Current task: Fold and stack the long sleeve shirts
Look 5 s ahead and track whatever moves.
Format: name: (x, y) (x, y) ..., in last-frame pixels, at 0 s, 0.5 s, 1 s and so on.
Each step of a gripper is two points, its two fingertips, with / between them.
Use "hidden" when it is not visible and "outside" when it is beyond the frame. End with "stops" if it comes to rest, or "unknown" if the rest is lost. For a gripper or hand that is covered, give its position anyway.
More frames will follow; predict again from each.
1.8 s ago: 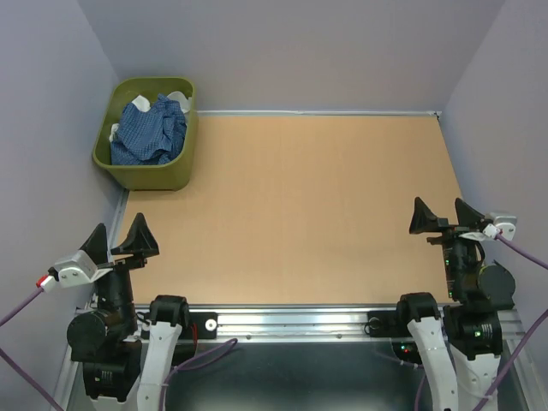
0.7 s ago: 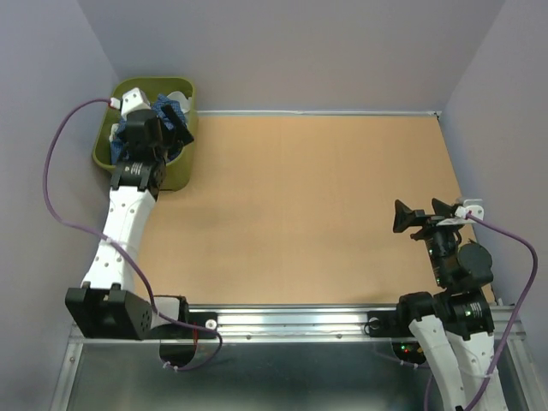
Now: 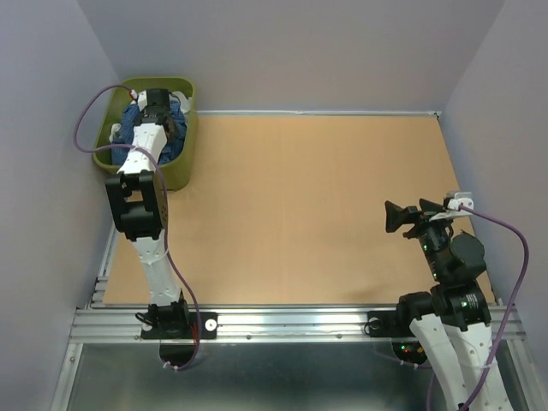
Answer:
blue checked long sleeve shirt: (149, 134) (154, 124) (215, 158) (277, 192) (301, 206) (301, 206) (306, 203) (320, 196) (325, 195) stops
robot's left gripper: (155, 147)/(169, 140) (146, 104)/(146, 104) outside (265, 121)/(276, 118) (221, 199)/(241, 192) (242, 208)/(261, 203) (245, 205)/(264, 199) (236, 214)/(254, 206) (228, 213)/(246, 204) (238, 179)/(257, 174) (248, 186)/(253, 185)
robot's right gripper: (387, 199)/(417, 197) (385, 199)/(415, 197) (383, 200)/(413, 197) (382, 197)/(412, 194) (355, 188)/(380, 186) (321, 205)/(343, 211) (329, 205)/(329, 206) (405, 180)/(405, 180) (381, 187)/(407, 197) (328, 170)/(355, 175) (323, 171)/(337, 175)

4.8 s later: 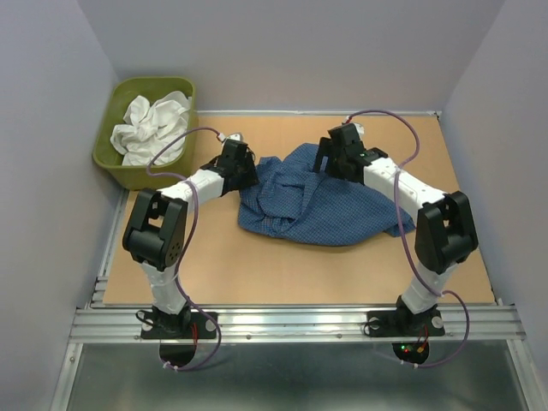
blue checked long sleeve shirt: (324, 197) (327, 195) (330, 193) (328, 179) (329, 121) (315, 129) (327, 197) (330, 205) (330, 205) (330, 205) (317, 211)
robot's left gripper: (243, 184)/(257, 181) (248, 181)/(248, 181) (234, 170)/(234, 170) (229, 97)/(229, 97) (197, 10)/(197, 10) (174, 102)/(174, 102) (162, 213)/(177, 201) (190, 193)/(212, 182) (235, 155)/(257, 150) (239, 176)/(255, 173) (222, 197)/(228, 194)
robot's right gripper: (319, 168)/(344, 174) (340, 166)/(340, 166) (386, 166)/(386, 166) (383, 134)/(383, 134) (416, 22)/(416, 22) (424, 136)/(424, 136) (407, 210)/(428, 220) (382, 203)/(407, 217) (370, 198)/(395, 211) (364, 202)/(388, 214) (359, 212)/(382, 225)

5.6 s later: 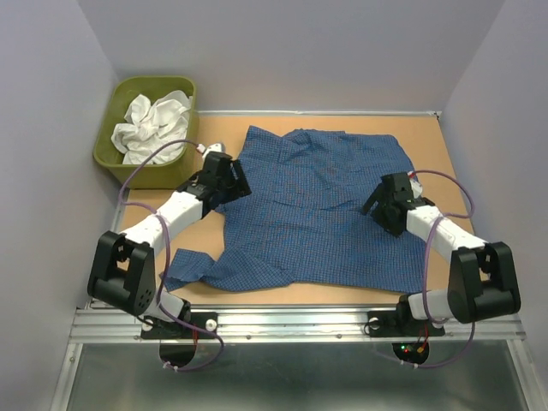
blue checked long sleeve shirt: (313, 212) (310, 198) (307, 183) (307, 183) (307, 183) (307, 185) (305, 188) stops
robot's left gripper: (226, 196)/(247, 189) (255, 205)/(273, 201) (246, 180)/(265, 173) (221, 189)/(244, 184) (222, 225)/(243, 219) (223, 231)/(243, 223) (220, 232)/(239, 224) (233, 204)/(251, 199) (244, 231)/(255, 228) (229, 237)/(238, 232) (233, 195)/(255, 188)
robot's right gripper: (366, 213)/(387, 228) (366, 209)/(382, 222) (362, 175)/(378, 190) (394, 209)/(409, 227) (395, 240)/(402, 253) (399, 245)/(399, 245) (395, 253)/(395, 254) (379, 224)/(388, 233) (353, 232)/(362, 239) (363, 242)/(373, 251) (361, 205)/(383, 216)

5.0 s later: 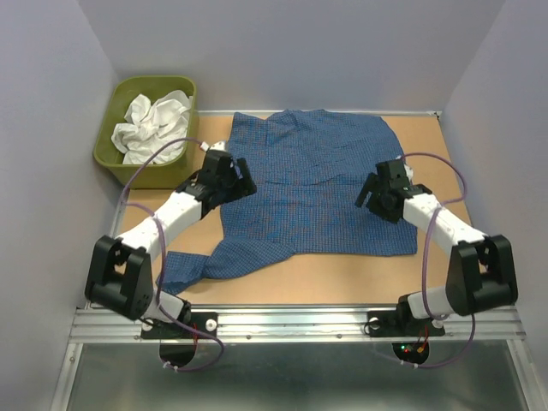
blue checked long sleeve shirt: (303, 191) (304, 201) (305, 213) (304, 224) (304, 228) (303, 236) (302, 239) (302, 239) (304, 242) (305, 246) (305, 247)
robot's left gripper: (233, 195)/(255, 188) (245, 198)/(266, 194) (240, 234)/(260, 227) (237, 205)/(259, 199) (244, 201)/(265, 198) (239, 227)/(260, 222) (248, 164)/(270, 163) (259, 161)/(274, 162) (271, 184)/(286, 185) (272, 220)/(289, 222) (256, 153)/(274, 152)
robot's right gripper: (360, 205)/(383, 216) (351, 203)/(374, 210) (352, 237)/(374, 247) (350, 208)/(373, 217) (347, 198)/(370, 206) (357, 223)/(381, 232) (355, 212)/(379, 221) (351, 209)/(374, 217) stops

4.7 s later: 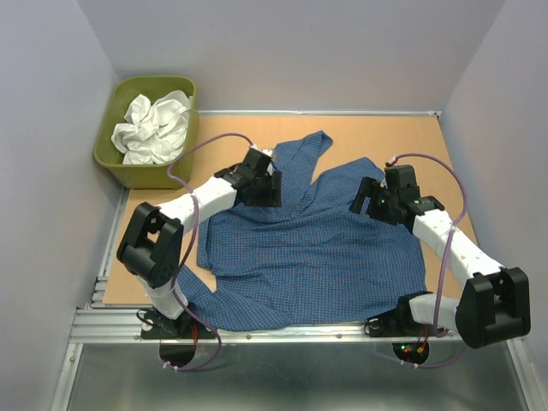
robot's left gripper: (262, 203)/(280, 204) (260, 149)/(278, 149) (265, 153)/(282, 152) (267, 158)/(280, 157) (275, 161)/(275, 161) (267, 145)/(267, 145) (287, 218)/(287, 218) (258, 194)/(279, 188) (246, 176)/(262, 168) (256, 162)/(256, 162) (260, 100)/(260, 100)

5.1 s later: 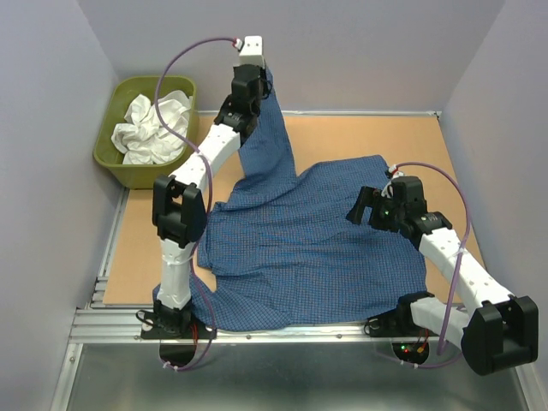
blue checked long sleeve shirt: (302, 236) (301, 237) (301, 239) (303, 234) (307, 223) (310, 212) (312, 209) (312, 209) (310, 203) (306, 193) (306, 193)
robot's left gripper: (257, 72)/(257, 72) (241, 54)/(266, 55) (222, 90)/(251, 85) (234, 205)/(261, 202) (242, 203)/(267, 199) (245, 167)/(268, 162) (241, 156)/(265, 151) (241, 219)/(266, 215) (236, 201)/(260, 195) (222, 195)/(246, 187) (212, 245)/(236, 235)
robot's right gripper: (346, 216)/(370, 222) (346, 217)/(370, 222) (351, 215)/(376, 223) (362, 218)/(382, 227) (367, 220)/(385, 228) (372, 192)/(390, 203) (368, 178)/(390, 191) (362, 213)/(383, 225) (359, 212)/(380, 223) (362, 195)/(385, 208) (391, 214)/(413, 232)

